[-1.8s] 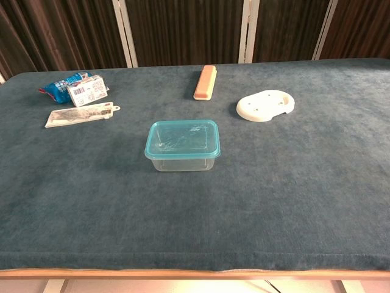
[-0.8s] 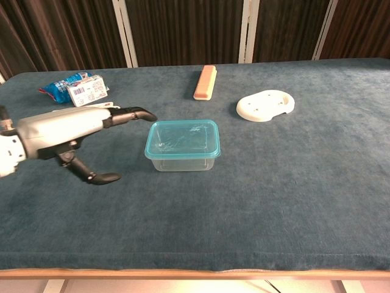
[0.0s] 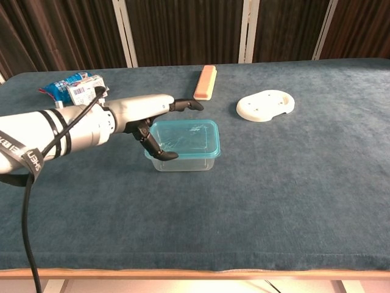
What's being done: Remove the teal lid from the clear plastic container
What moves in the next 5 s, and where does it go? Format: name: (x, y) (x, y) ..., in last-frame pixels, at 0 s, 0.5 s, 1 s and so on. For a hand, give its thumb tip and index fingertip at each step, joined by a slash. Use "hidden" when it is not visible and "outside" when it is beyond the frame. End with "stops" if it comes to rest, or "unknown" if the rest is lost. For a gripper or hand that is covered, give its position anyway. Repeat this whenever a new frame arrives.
teal plastic lid: (183, 139) (183, 137) (182, 132) (186, 136) (187, 137) (186, 135) (186, 133) (193, 148) (201, 163) (213, 173) (216, 177)
clear plastic container: (183, 148) (183, 146) (182, 142) (186, 146) (187, 146) (186, 145) (186, 143) (193, 158) (201, 173) (212, 183) (216, 187)
left robot hand: (177, 156)/(203, 109) (176, 158)/(198, 116) (174, 157)/(195, 118) (176, 160)/(198, 120) (178, 159)/(200, 118) (178, 158)/(198, 117) (176, 157)/(194, 117) (180, 175)/(204, 129) (185, 192)/(214, 140) (195, 205)/(226, 148) (199, 209)/(231, 152)
right robot hand: outside outside outside outside outside outside outside outside (340, 184)/(290, 127) (276, 200)/(247, 166) (266, 204)/(246, 178)

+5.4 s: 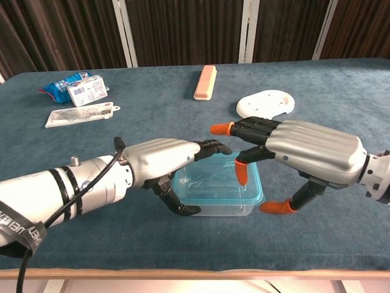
left robot hand: (200, 210)/(232, 153) (199, 210)/(231, 153) (200, 211)/(232, 154) (201, 211)/(232, 154) (201, 212)/(232, 155) (201, 212)/(231, 155) (201, 214)/(230, 156) (201, 215)/(230, 158) stops
right robot hand: (261, 208)/(243, 184) (251, 211)/(236, 188) (249, 209)/(235, 186) (249, 210)/(235, 187) (249, 211)/(235, 186) (249, 209)/(235, 185) (250, 207)/(235, 181) (250, 203)/(235, 178) (249, 201)/(235, 175) (249, 199)/(236, 173) (249, 186)/(239, 165)

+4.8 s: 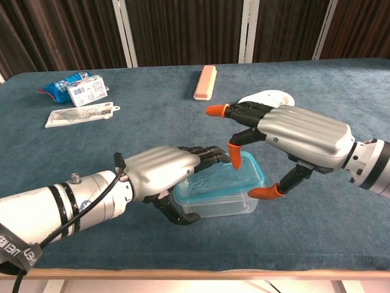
teal plastic lid: (219, 178) (221, 171) (220, 171) (220, 169) (221, 165) (226, 157) (238, 138) (266, 100) (308, 122) (315, 146) (315, 163)
clear plastic container: (219, 189) (220, 193) (220, 194) (221, 194) (223, 191) (226, 193) (229, 198) stops
left robot hand: (199, 217)/(230, 161) (199, 220)/(234, 160) (199, 221)/(234, 160) (200, 220)/(234, 158) (199, 210)/(232, 149) (192, 199)/(224, 138) (184, 183)/(213, 121) (154, 148)/(179, 86) (133, 143)/(157, 83) (126, 142)/(148, 83) (119, 144)/(140, 85)
right robot hand: (249, 193)/(237, 168) (249, 175)/(243, 160) (248, 175)/(246, 164) (248, 175)/(248, 165) (247, 172)/(250, 163) (246, 163)/(250, 155) (250, 137)/(254, 130) (282, 95)/(288, 88) (313, 120)/(318, 115) (323, 158)/(293, 115) (350, 174)/(299, 118)

